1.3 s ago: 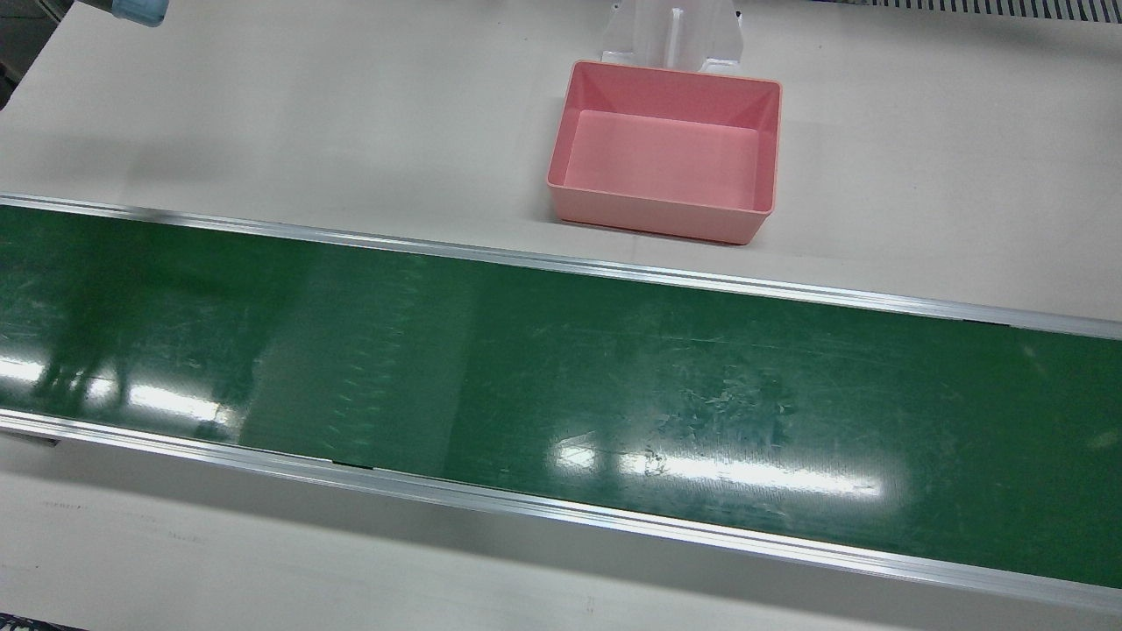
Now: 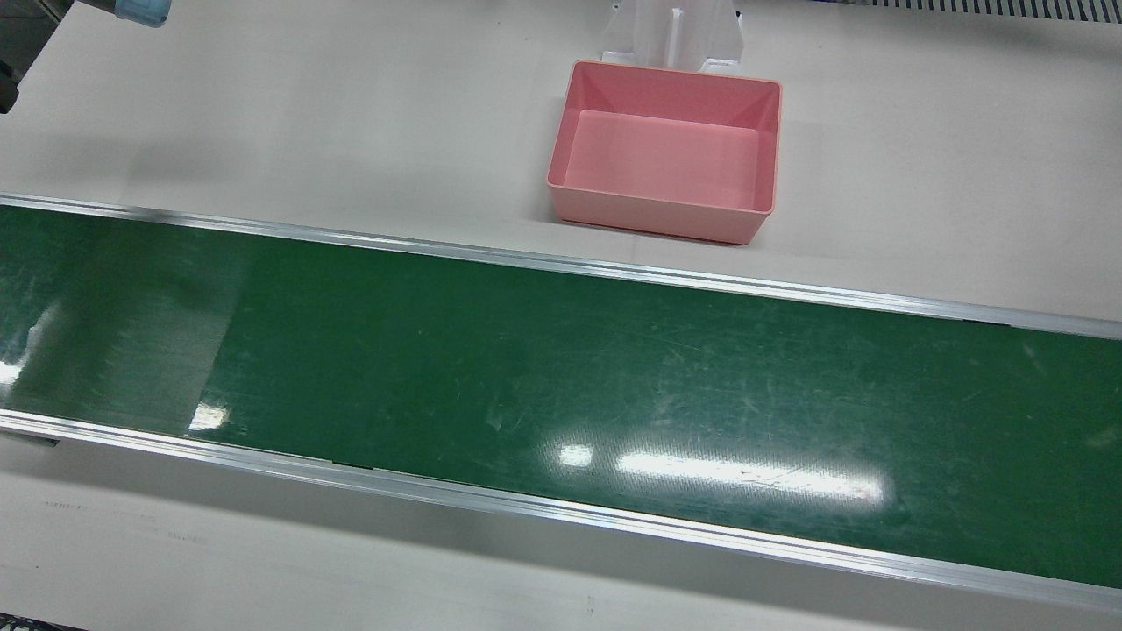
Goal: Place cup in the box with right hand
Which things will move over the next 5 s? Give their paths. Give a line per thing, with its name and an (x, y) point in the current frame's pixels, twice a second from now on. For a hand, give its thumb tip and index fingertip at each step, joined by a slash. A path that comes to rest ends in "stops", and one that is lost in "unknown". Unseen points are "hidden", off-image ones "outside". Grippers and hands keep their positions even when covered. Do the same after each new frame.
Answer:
light blue plastic cup: hidden (1120, 447) (1047, 434) (951, 417) (833, 398) (709, 380) (588, 363) (471, 348) (363, 334) (266, 321) (168, 308)
five-fingered robot hand: outside outside outside (96, 259)/(0, 389) (133, 257)/(44, 386) (177, 255)/(96, 383) (194, 251)/(117, 381) (196, 252)/(122, 380) (200, 260)/(130, 380) (210, 263)/(147, 378) (219, 266)/(165, 377)

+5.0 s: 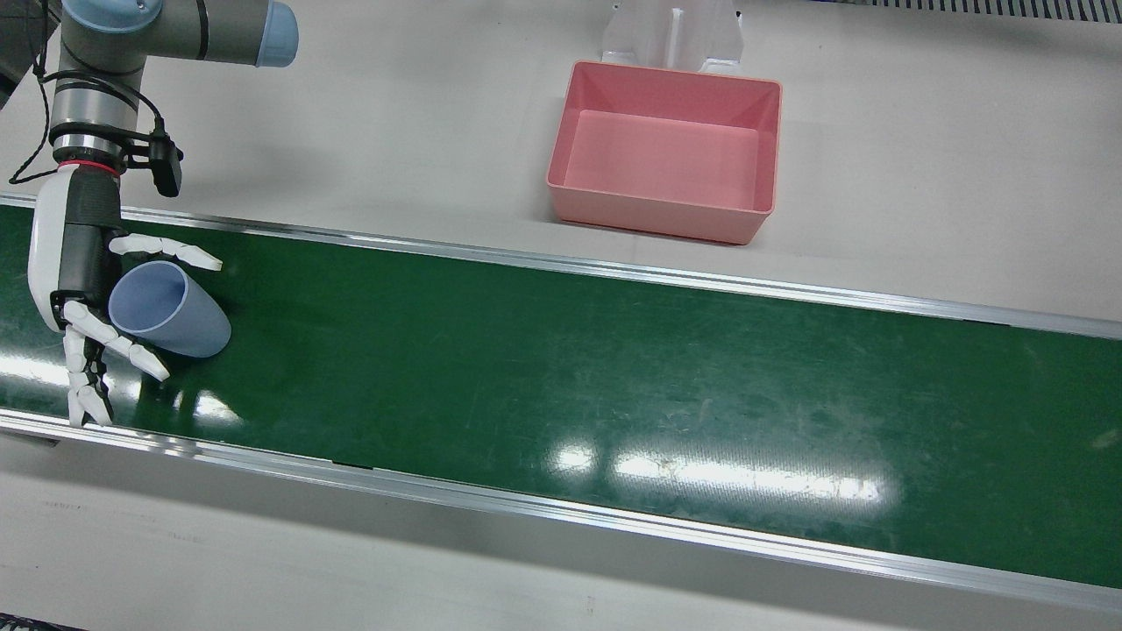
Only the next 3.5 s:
light blue plastic cup: (168, 308) (149, 272) (186, 219) (360, 129) (533, 40) (582, 88) (609, 153) (634, 171)
five-fingered robot hand: (219, 266)/(165, 377) (209, 254)/(172, 331) (252, 220)/(226, 271) (424, 133)/(395, 177) (597, 46)/(564, 84) (649, 39)/(620, 95) (671, 44)/(647, 118) (646, 45)/(627, 114)

